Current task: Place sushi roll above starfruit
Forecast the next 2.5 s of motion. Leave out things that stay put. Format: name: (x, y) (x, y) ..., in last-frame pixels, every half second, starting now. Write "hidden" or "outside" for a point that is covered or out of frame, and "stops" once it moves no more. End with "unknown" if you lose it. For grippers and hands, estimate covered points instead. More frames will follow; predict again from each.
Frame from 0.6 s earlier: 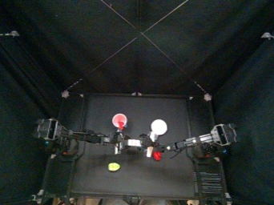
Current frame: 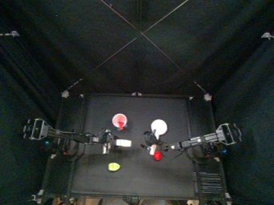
white sushi roll: (123, 143) (122, 143) (121, 142) (119, 142) stops

